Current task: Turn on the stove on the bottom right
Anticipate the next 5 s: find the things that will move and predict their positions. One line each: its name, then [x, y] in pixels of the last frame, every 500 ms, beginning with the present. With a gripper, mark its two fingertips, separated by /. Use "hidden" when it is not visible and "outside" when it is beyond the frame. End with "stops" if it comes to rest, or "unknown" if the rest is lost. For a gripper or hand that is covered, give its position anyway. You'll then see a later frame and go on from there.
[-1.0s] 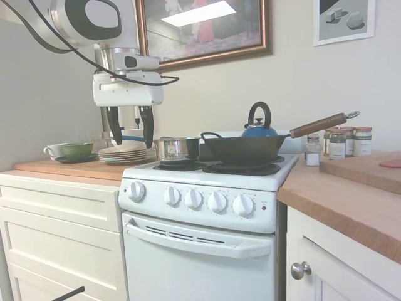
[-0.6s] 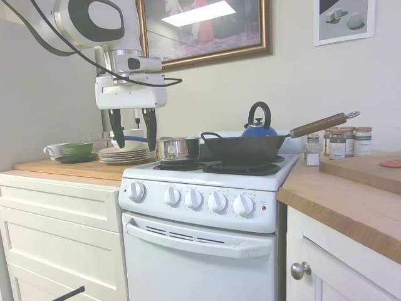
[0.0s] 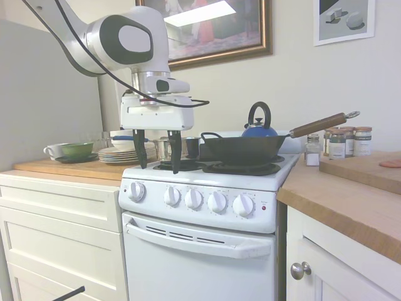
robot gripper: [143, 168]/[175, 173] [165, 176]/[198, 180] [183, 186]/[206, 189] [200, 192]/[213, 194] [216, 192]/[223, 193] [229, 192]/[236, 193] [233, 196]/[240, 197] [232, 200]/[239, 201] [237, 195]/[244, 196] [240, 196]/[246, 197] [240, 198]/[246, 199]

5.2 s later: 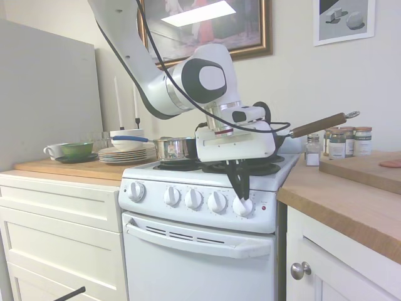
robot gripper: [241, 199]/[246, 200] [236, 200]/[242, 201] [231, 201]/[237, 202] [229, 204]/[233, 204] [230, 209]/[233, 209] [232, 212]/[235, 212] [236, 216]/[239, 216] [240, 221]/[243, 220] [220, 202]/[223, 202] [183, 188]/[188, 188] [171, 186]/[186, 188]

